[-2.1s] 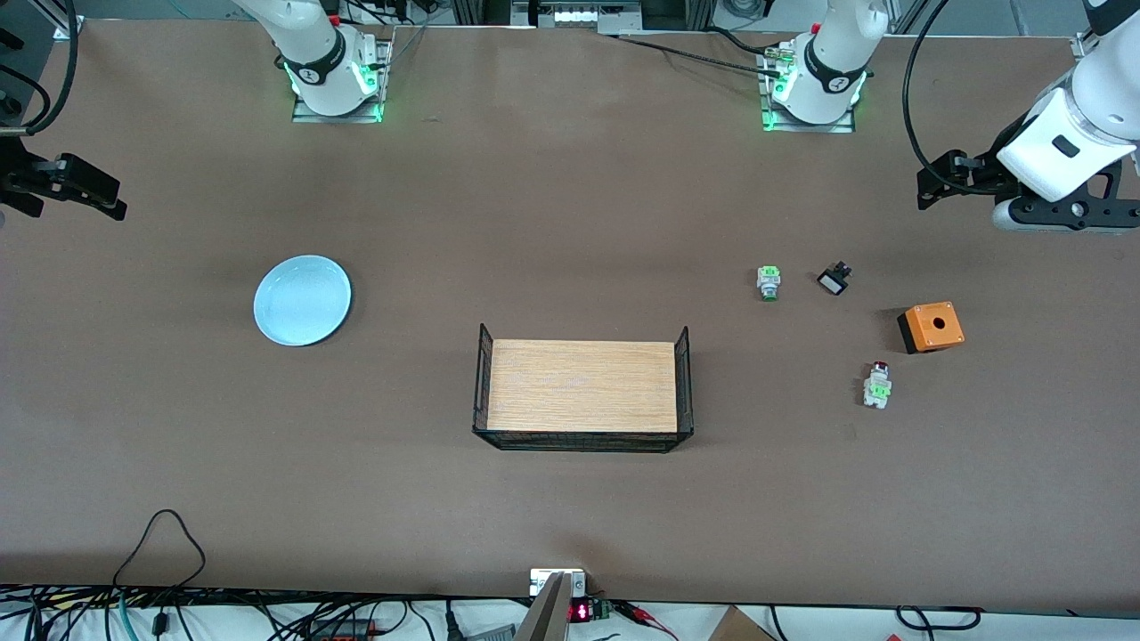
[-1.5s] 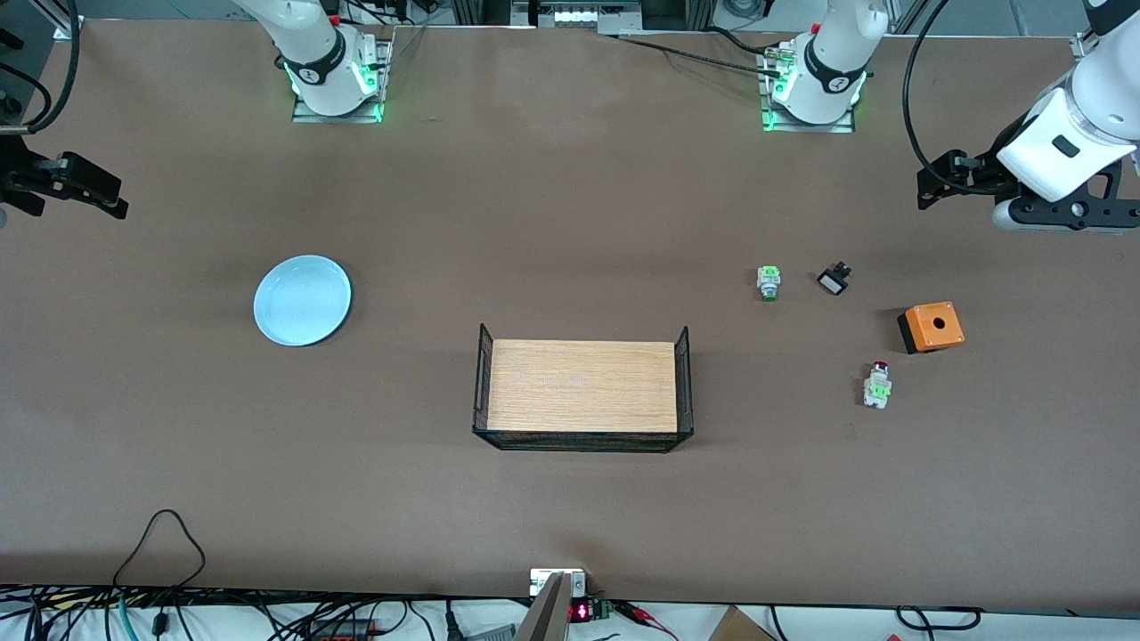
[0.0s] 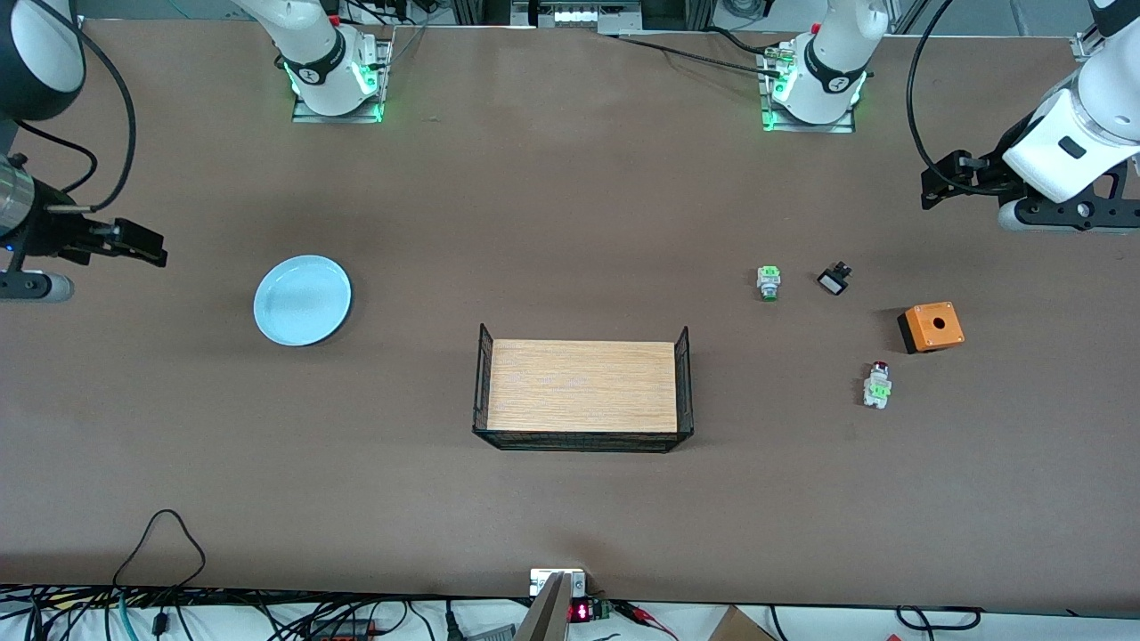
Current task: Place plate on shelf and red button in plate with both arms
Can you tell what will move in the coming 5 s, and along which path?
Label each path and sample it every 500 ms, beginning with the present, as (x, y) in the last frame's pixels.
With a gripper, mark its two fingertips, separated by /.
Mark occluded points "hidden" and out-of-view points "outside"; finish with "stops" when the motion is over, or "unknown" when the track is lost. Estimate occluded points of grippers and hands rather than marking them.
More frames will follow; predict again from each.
robot's right gripper: (92, 260)/(162, 262) (139, 296)/(200, 298) (159, 302)/(216, 305) (187, 307)/(240, 305) (207, 305)/(256, 300) (222, 298)/(268, 292) (231, 298)/(275, 292) (246, 298)/(271, 294) (257, 298)/(263, 297) stops

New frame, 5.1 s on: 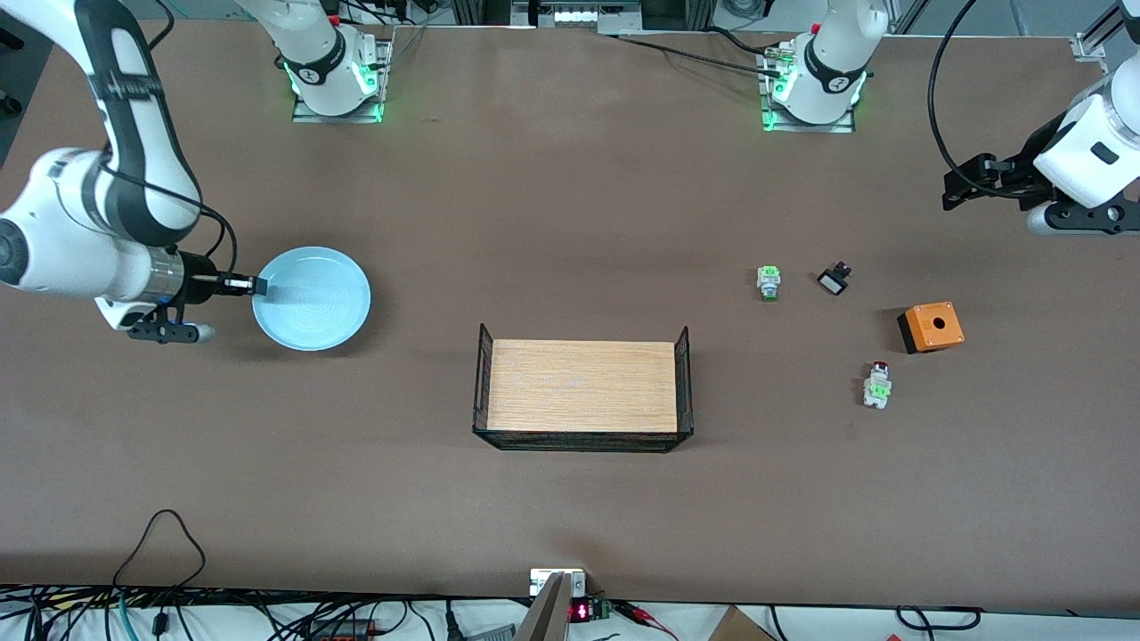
light blue plate: (312, 297) (345, 290) (390, 281) (446, 288) (505, 301) (553, 318) (575, 340) (574, 363) stops
robot's right gripper: (260, 289)/(264, 289) (292, 273)/(295, 274) (340, 251)/(344, 253) (399, 251)/(402, 253) (464, 256)/(467, 258) (515, 274)/(518, 277) (537, 295)/(539, 298) (537, 320)/(539, 322) (549, 322)/(552, 325) (550, 324)/(552, 327) (538, 328)/(541, 330)

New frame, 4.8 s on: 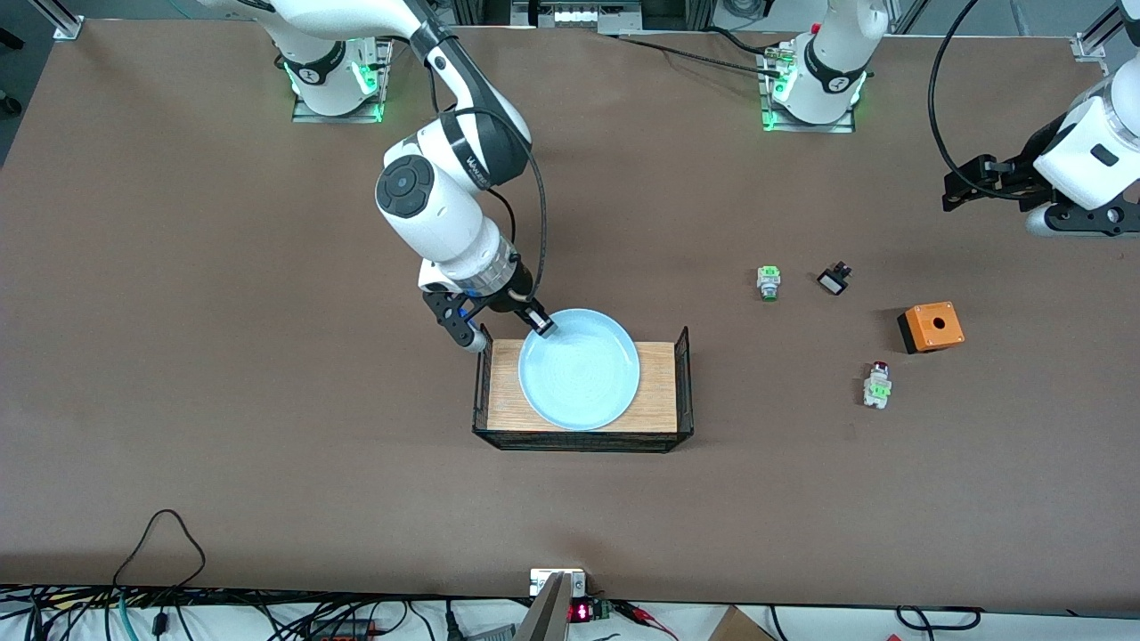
robot's left gripper: (947, 204)/(1017, 205) (947, 204)/(1017, 205) (953, 210)/(1021, 210) (947, 282)/(1013, 281) (896, 362)/(952, 374) (856, 378)/(905, 391) (849, 380)/(896, 392) (857, 385)/(881, 393) (853, 380)/(873, 388) (822, 354)/(844, 365) (734, 321)/(759, 332)
robot's right gripper: (544, 326)/(546, 329) (543, 322)/(547, 326) (522, 303)/(549, 330) (478, 267)/(518, 301) (348, 252)/(399, 281) (189, 277)/(239, 304) (86, 279)/(150, 291) (48, 255)/(120, 262) (42, 247)/(115, 253) (38, 245)/(112, 249) (49, 241)/(123, 244)

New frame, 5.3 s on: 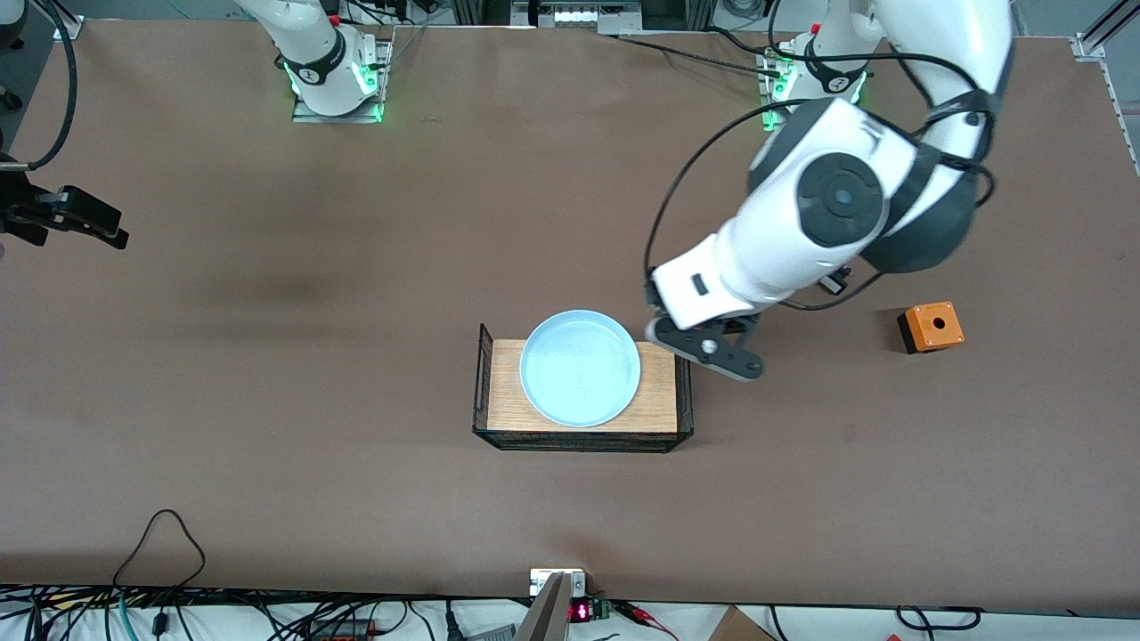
robot's left gripper: (659, 313)/(685, 324) (606, 354)/(631, 365) (571, 350)/(594, 362) (566, 350)/(588, 361) (568, 357)/(589, 368) (560, 357)/(595, 375) (559, 344)/(610, 370) (641, 302)/(703, 325) (764, 253)/(836, 268) (849, 244)/(917, 259) (916, 232)/(985, 241)

